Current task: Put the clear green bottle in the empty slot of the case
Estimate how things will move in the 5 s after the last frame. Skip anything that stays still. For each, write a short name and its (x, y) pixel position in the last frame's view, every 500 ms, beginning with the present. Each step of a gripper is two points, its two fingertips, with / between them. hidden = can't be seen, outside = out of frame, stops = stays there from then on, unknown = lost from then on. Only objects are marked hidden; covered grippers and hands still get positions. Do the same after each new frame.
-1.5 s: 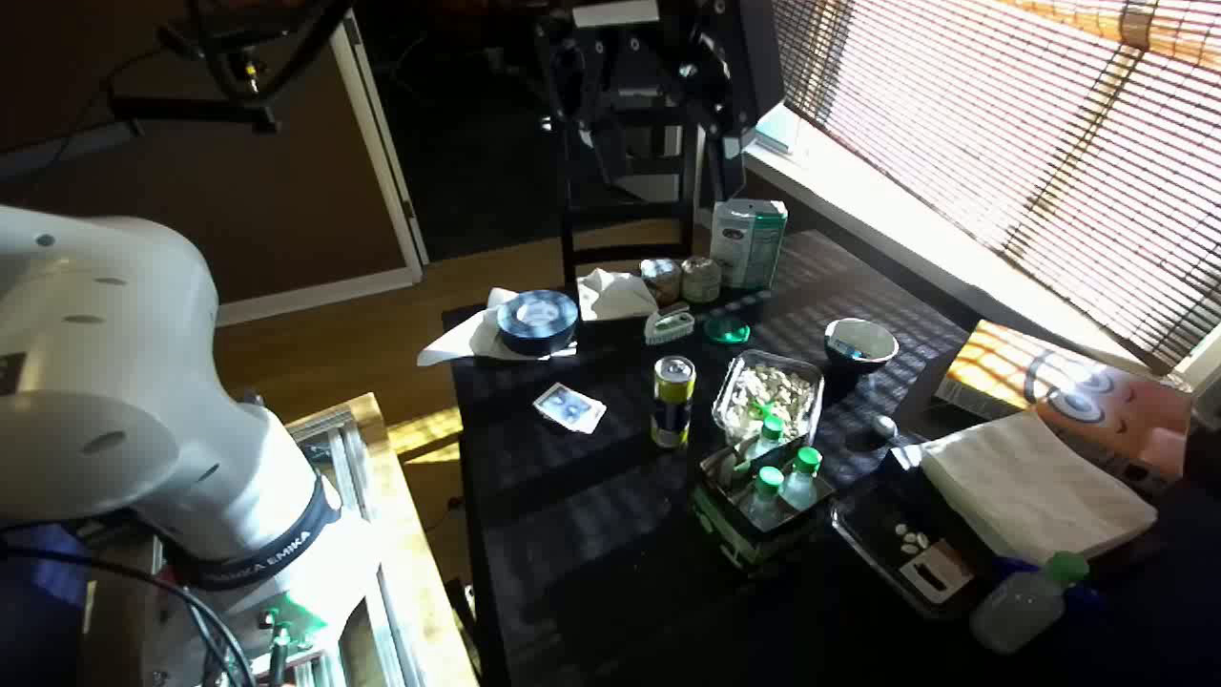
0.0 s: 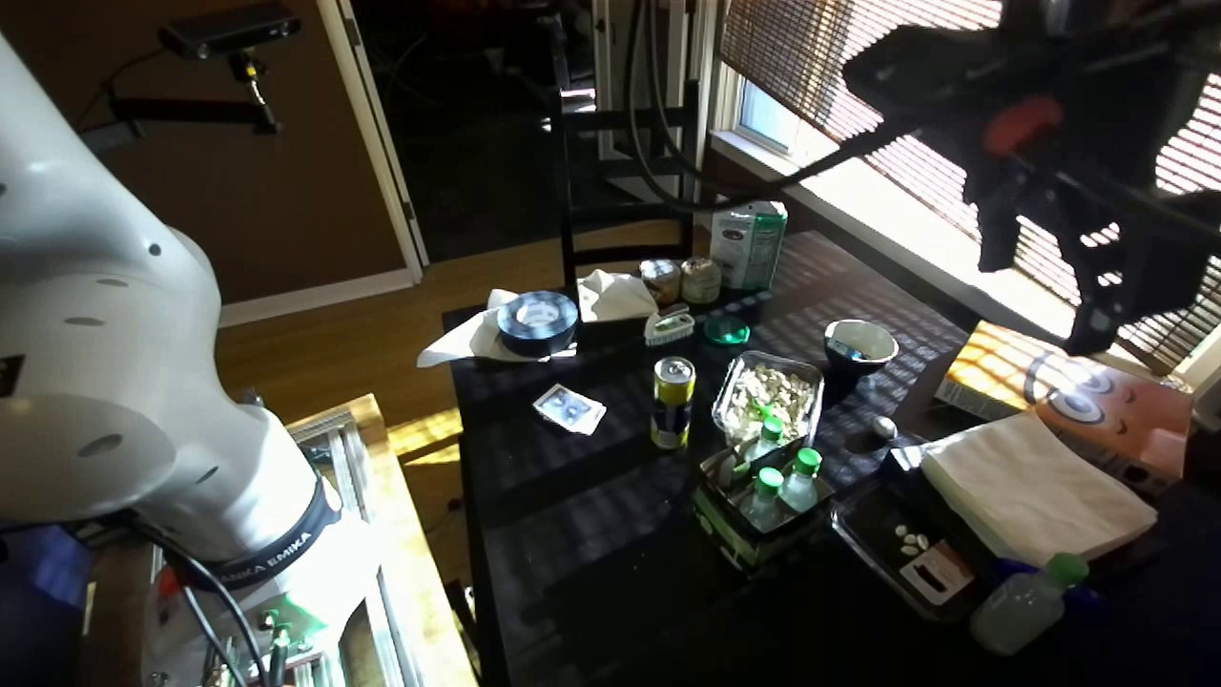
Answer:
black robot gripper: (992, 269)/(1080, 353) (1030, 348)/(1115, 425) (1069, 427)/(1150, 496) (1105, 506)/(1183, 568) (1095, 513)/(1173, 576) (1050, 551)/(1116, 612) (1044, 553)/(1106, 610) (1040, 552)/(1098, 606) (1036, 552)/(1091, 601) (1044, 562)/(1083, 595) (1057, 572)/(1074, 588)

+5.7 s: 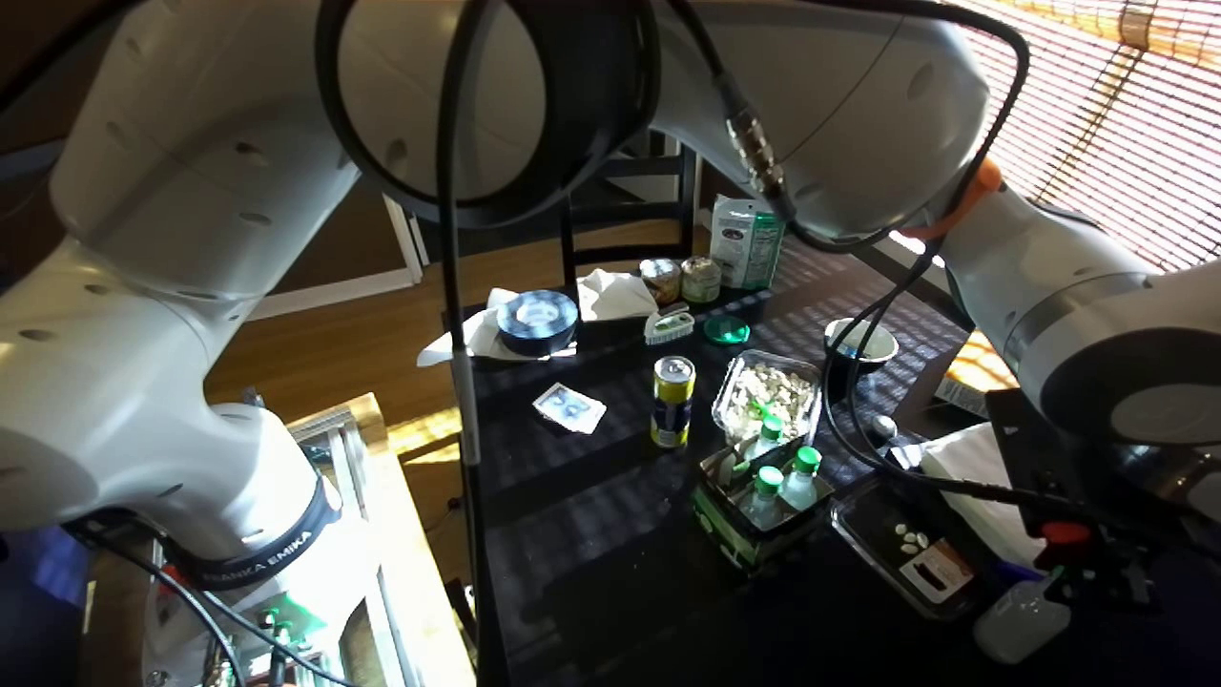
clear bottle with green cap: (1030, 613) (1020, 568) (989, 499) (945, 460) (920, 431) (872, 388) (800, 362) (757, 369) (745, 388) (733, 406) (733, 424)
round blue lid: (1044, 597) (1038, 595) (1025, 616) (1013, 634) (1006, 643) stops
black robot gripper: (1057, 571)/(1074, 586) (1047, 526)/(1066, 542) (1019, 448)/(1039, 465) (976, 403)/(997, 420) (939, 370)/(961, 385) (876, 326)/(899, 338) (796, 302)/(819, 309) (752, 311)/(775, 316) (740, 330)/(763, 336) (729, 350)/(752, 356) (729, 369)/(752, 375)

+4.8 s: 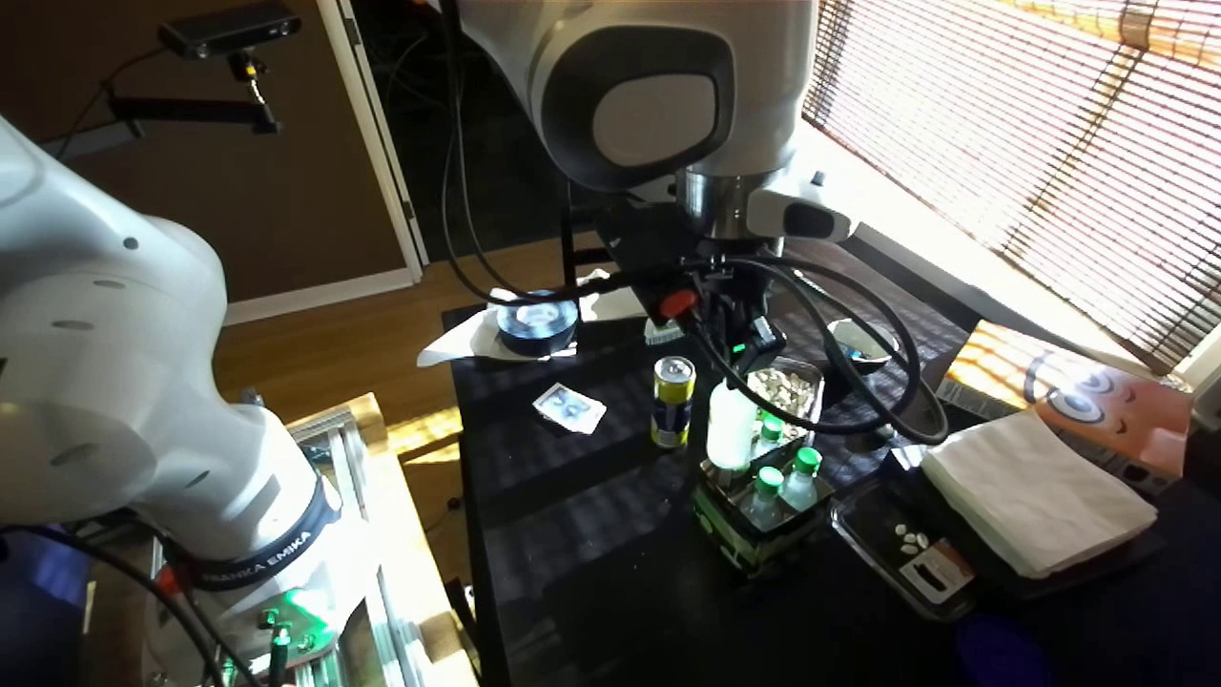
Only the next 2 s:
clear bottle with green cap: (733, 418) (732, 434) (731, 441) (732, 465) (735, 488)
black robot gripper: (729, 363)/(752, 368) (729, 378)/(752, 384) (727, 385)/(750, 391) (727, 417)/(750, 423) (730, 444)/(753, 449)

